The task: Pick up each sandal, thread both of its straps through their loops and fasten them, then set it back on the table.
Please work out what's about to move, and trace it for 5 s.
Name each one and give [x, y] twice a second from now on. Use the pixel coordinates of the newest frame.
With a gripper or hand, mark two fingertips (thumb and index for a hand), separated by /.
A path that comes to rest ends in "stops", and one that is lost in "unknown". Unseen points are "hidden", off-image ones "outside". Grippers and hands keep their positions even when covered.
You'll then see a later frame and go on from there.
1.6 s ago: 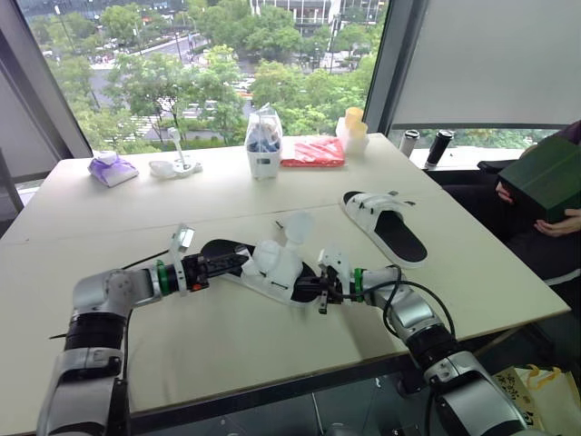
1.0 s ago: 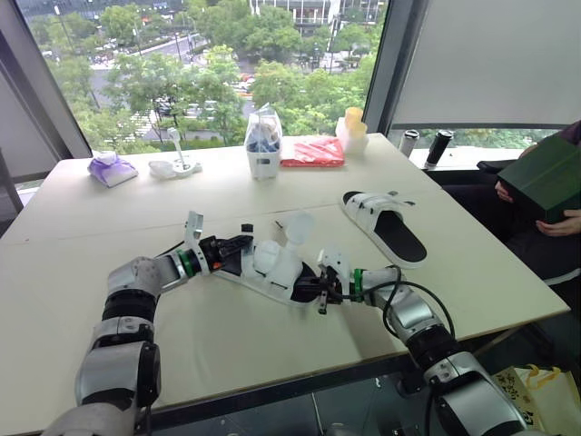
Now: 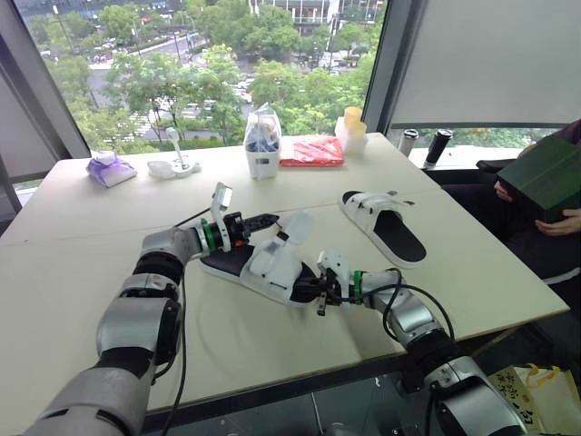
white sandal with black insole: [261, 271] [260, 271] [259, 271] [258, 271] [257, 271] [257, 271] [257, 271] [261, 269] [264, 274] [258, 290] [259, 290]
left gripper: [280, 218]/[277, 216] [283, 224]/[280, 222] [285, 231]/[283, 228] [288, 236]/[285, 233] [278, 207]/[275, 203] [279, 215]/[275, 213] [270, 202]/[255, 199] [258, 220]/[241, 216] [251, 268]/[242, 259] [259, 293]/[249, 277] [261, 285]/[254, 274]
right gripper: [293, 285]/[294, 291] [292, 286]/[293, 291] [291, 286]/[292, 291] [290, 286]/[291, 292] [290, 285]/[290, 291] [290, 285]/[290, 291] [290, 286]/[290, 291] [294, 285]/[294, 290] [301, 280]/[303, 286] [306, 275]/[308, 281] [306, 277]/[308, 283]
hand on the left: [500, 183]/[512, 201] [499, 182]/[511, 200] [497, 181]/[509, 199] [496, 180]/[507, 198] [493, 179]/[505, 197] [493, 179]/[505, 197] [494, 178]/[506, 197] [502, 179]/[514, 198] [515, 180]/[528, 200] stops
hand on the right: [562, 212]/[535, 222] [560, 211]/[533, 221] [559, 210]/[532, 220] [556, 209]/[530, 220] [555, 208]/[527, 218] [554, 208]/[527, 218] [555, 207]/[529, 217] [564, 209]/[539, 219] [577, 214]/[552, 223] [579, 217]/[556, 225] outside

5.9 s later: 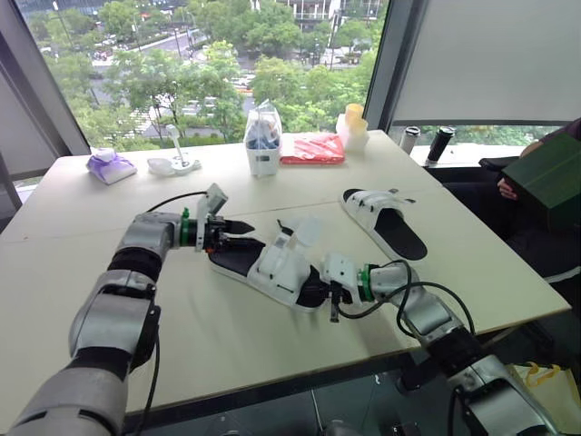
white sandal with black insole: [270, 271] [273, 277] [276, 283] stops
left gripper: [255, 229]/[257, 243] [265, 261]/[264, 260] [276, 293]/[271, 276] [285, 284]/[280, 266] [295, 247]/[290, 239] [301, 220]/[297, 218] [303, 209]/[298, 207] [304, 198]/[300, 196] [315, 233]/[308, 228] [316, 210]/[310, 220] [301, 194]/[294, 226]
right gripper: [301, 289]/[302, 294] [308, 279]/[309, 285] [315, 270]/[316, 276] stops
hand on the left: [504, 180]/[517, 198] [509, 181]/[522, 200] [514, 183]/[527, 202] [516, 181]/[529, 201] [516, 178]/[529, 197] [515, 176]/[528, 195] [511, 176]/[523, 194] [507, 175]/[519, 193] stops

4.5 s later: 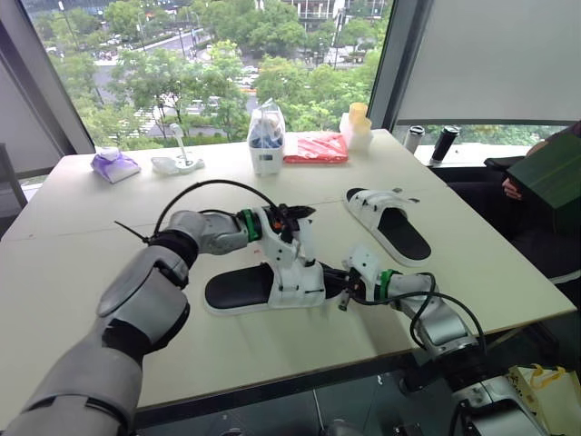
left gripper: [316, 210]/[310, 220] [301, 194]/[294, 226] [309, 219]/[293, 231] [316, 244]/[292, 235] [317, 243]/[298, 235] [316, 236]/[307, 233] [313, 234]/[308, 234] [316, 245]/[311, 244] [322, 266]/[317, 264] [333, 277]/[327, 274] [334, 280]/[328, 278]
hand on the left: [508, 179]/[521, 198] [507, 180]/[520, 199] [500, 180]/[513, 198] [493, 180]/[505, 197] stops

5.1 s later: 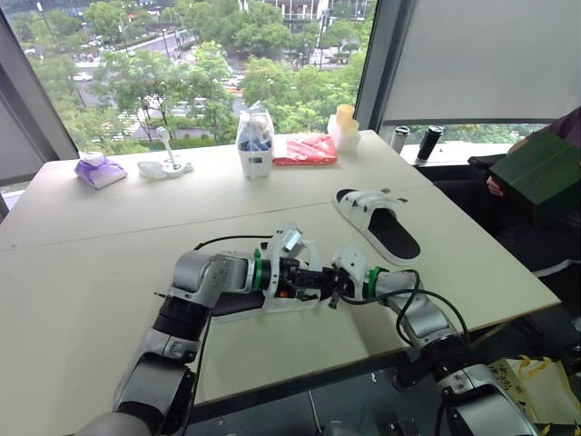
left gripper: [333, 281]/[328, 278] [329, 278]/[324, 275] [328, 280]/[323, 277] [330, 284]/[321, 272] [327, 291]/[310, 267] [324, 281]/[303, 263] [323, 274]/[302, 261] [324, 269]/[307, 260] [320, 276]/[308, 270] [315, 284]/[310, 280] [315, 283]/[309, 279]

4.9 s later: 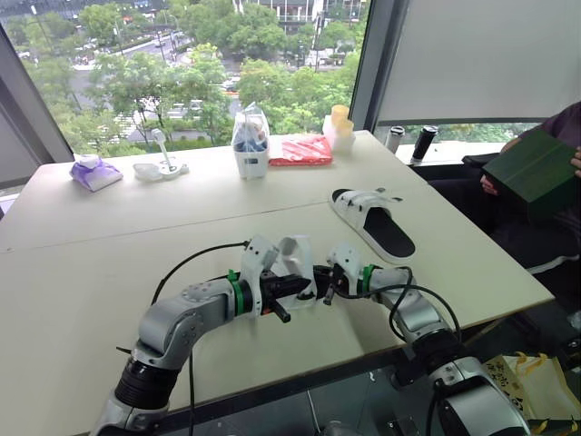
left gripper: [311, 282]/[309, 280] [328, 286]/[311, 274] [325, 279]/[316, 274] [317, 286]/[313, 283] [318, 289]/[311, 284] [325, 296]/[305, 275] [301, 334]/[289, 314] [318, 325]/[301, 307] [311, 324]/[295, 307] [318, 316]/[306, 305] [312, 316]/[306, 310]

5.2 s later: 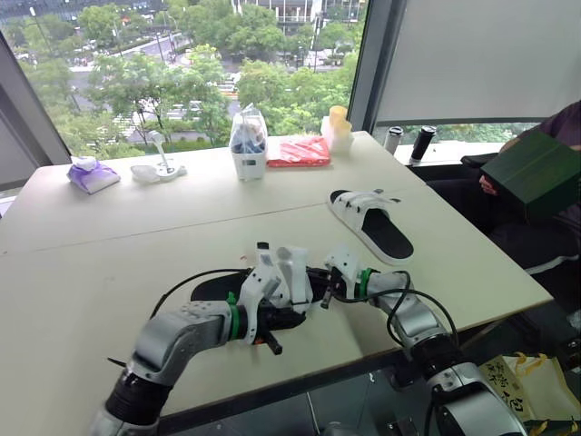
white sandal with black insole: [263, 287] [262, 287] [262, 287] [261, 287] [261, 287] [261, 287] [260, 286] [261, 286] [266, 284] [273, 281] [274, 280]
left gripper: [306, 318]/[303, 314] [311, 332]/[308, 327] [309, 297]/[301, 288] [306, 261]/[294, 248] [304, 244]/[294, 232] [303, 246]/[300, 243] [297, 238]/[293, 233] [278, 243]/[268, 230] [256, 241]/[237, 221] [267, 290]/[247, 270] [290, 286]/[274, 270]
right gripper: [303, 272]/[304, 279] [302, 272]/[303, 278] [302, 272]/[303, 278] [302, 272]/[303, 279] [301, 272]/[302, 279] [301, 272]/[302, 279] [301, 272]/[302, 278] [304, 272]/[306, 278] [321, 273]/[322, 278] [356, 277]/[356, 280] [361, 276]/[362, 279]
hand on the left: [485, 175]/[497, 193] [485, 175]/[497, 193] [484, 176]/[496, 194] [483, 177]/[495, 195] [483, 178]/[495, 195] [483, 178]/[495, 195] [483, 178]/[494, 196] [487, 177]/[499, 194] [501, 172]/[514, 191] [518, 175]/[530, 194] [520, 176]/[532, 195]
hand on the right: outside outside outside outside [569, 164]/[556, 176] [569, 164]/[556, 176] [569, 165]/[555, 177] [571, 166]/[561, 176] [579, 168]/[575, 173] outside outside

